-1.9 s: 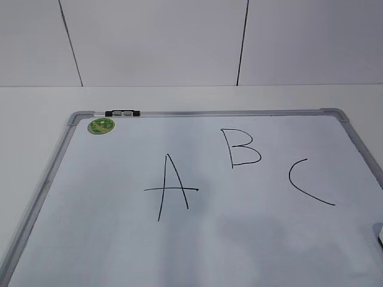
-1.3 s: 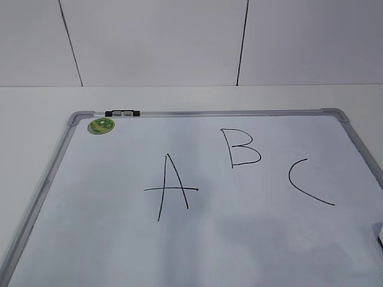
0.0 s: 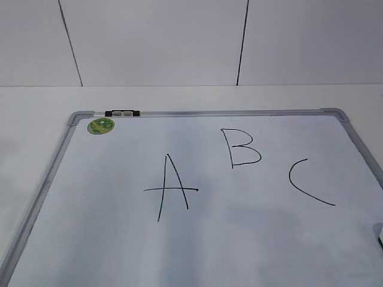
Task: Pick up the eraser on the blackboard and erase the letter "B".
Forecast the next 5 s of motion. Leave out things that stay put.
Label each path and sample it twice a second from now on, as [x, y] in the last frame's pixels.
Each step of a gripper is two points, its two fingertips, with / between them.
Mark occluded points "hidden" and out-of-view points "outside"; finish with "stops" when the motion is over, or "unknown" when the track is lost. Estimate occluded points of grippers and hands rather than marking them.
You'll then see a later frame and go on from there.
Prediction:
robot's left gripper: outside outside outside/[8, 142] [29, 164]/[48, 165] [46, 167]/[63, 167] [51, 177]/[65, 177] [52, 178]/[66, 178] [55, 178]/[62, 179] [59, 178]/[61, 178] stops

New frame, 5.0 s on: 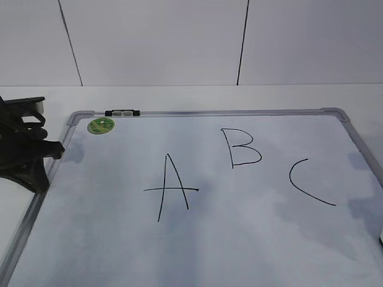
white eraser: [382, 238] [382, 238] [382, 238] [382, 238] [382, 238] [382, 238] [382, 238] hidden [381, 163] [342, 148] [260, 140]
robot's right gripper: outside outside outside outside outside outside outside outside outside [324, 149]/[358, 146] [236, 122]/[263, 117]

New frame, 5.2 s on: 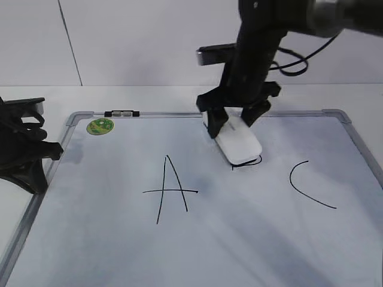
white eraser: [232, 138] [223, 149] [227, 150] [259, 138] [266, 134] [246, 138] [226, 142] [253, 132] [294, 127] [333, 127] [369, 166]
robot's right gripper: [214, 132]/[240, 126] [201, 153]/[226, 147] [207, 151]/[232, 145] [247, 136]/[272, 133] [254, 134]/[279, 131] [196, 150]/[220, 141] [199, 150]/[223, 143] [241, 132]/[265, 132] [275, 118]/[301, 117] [321, 129]/[353, 125] [354, 163]/outside

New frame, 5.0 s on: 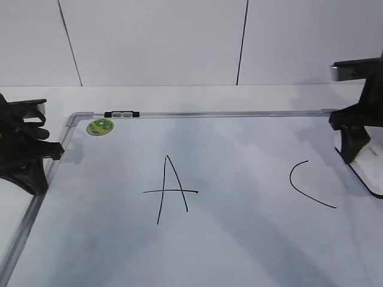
white eraser: [368, 165] [375, 171] [368, 170] [366, 170] stops
robot's left gripper: [56, 187]/[58, 187] [56, 187]/[58, 187] [56, 187]/[58, 187] [56, 187]/[58, 187] [56, 187]/[58, 187] [56, 187]/[58, 187] [56, 187]/[58, 187] [55, 187]/[61, 187] [42, 191]/[64, 191] [21, 184]/[44, 184] outside/[16, 173]
robot's right gripper: [350, 161]/outside [361, 161]/outside [349, 161]/[380, 161] [346, 167]/[376, 167] [348, 167]/[378, 166] [343, 169]/[381, 171] [345, 133]/[382, 135] [354, 113]/outside [373, 82]/outside outside outside

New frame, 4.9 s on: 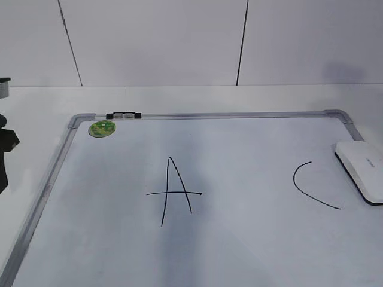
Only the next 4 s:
robot's left gripper: outside/[19, 177] outside outside outside outside outside outside outside outside

